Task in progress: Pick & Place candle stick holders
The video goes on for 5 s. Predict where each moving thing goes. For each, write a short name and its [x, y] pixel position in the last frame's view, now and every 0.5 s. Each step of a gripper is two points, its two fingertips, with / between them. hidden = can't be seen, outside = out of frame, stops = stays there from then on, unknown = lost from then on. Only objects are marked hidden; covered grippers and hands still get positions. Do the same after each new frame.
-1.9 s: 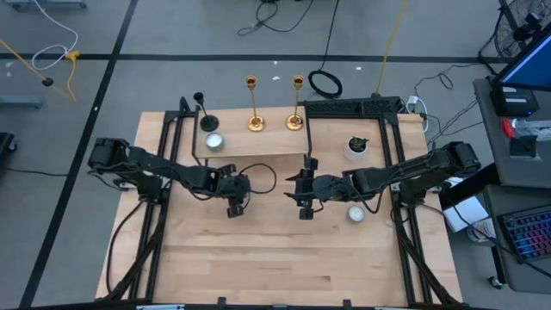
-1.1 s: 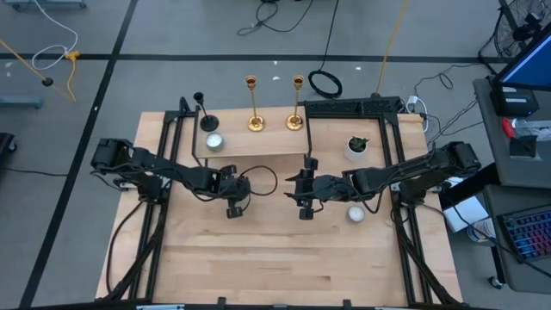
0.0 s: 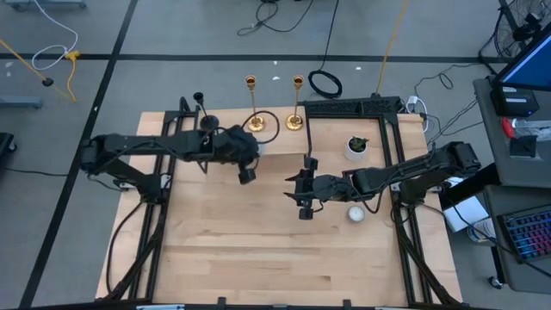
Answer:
pale pink candle jar: [356, 214] [356, 214] [356, 214] [356, 214] [356, 214] [356, 214] [356, 214] hidden [356, 214] [350, 214] [341, 214]
robot's left gripper: [258, 155]/[258, 155] [257, 148]/[257, 148] [258, 147]/[258, 148] [259, 146]/[260, 147] [261, 141]/[264, 148] [251, 162]/[251, 166] [243, 185]/[243, 185] [233, 193]/[232, 194] [238, 193]/[238, 194] stops
robot's right gripper: [284, 192]/[285, 180] [284, 192]/[285, 180] [284, 192]/[285, 180] [284, 192]/[285, 180] [284, 192]/[285, 180] [291, 202]/[293, 191] [311, 208]/[314, 197] [334, 216]/[337, 206] [347, 222]/[351, 213] [349, 220]/[351, 214] [341, 221]/[341, 221]

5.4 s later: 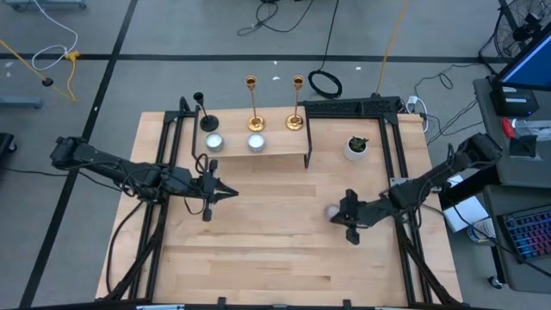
pale pink candle jar: [333, 214] [316, 194] [299, 155] [292, 139] stops
robot's left gripper: [239, 193]/[238, 194] [239, 192]/[238, 194] [239, 192]/[239, 194] [239, 192]/[239, 194] [239, 192]/[238, 194] [239, 192]/[238, 194] [239, 192]/[239, 194] [225, 176]/[225, 178] [204, 164]/[204, 165] [205, 176]/[205, 178] [215, 182]/[215, 184]
robot's right gripper: [330, 221]/[330, 221] [314, 203]/[314, 203] [296, 164]/[296, 164] [286, 144]/[286, 144] [288, 142]/[288, 142] [288, 144]/[289, 143] [287, 143]/[290, 137] [305, 157]/[306, 151] [323, 170]/[323, 165] [339, 171]/[339, 166] [341, 176]/[342, 170]

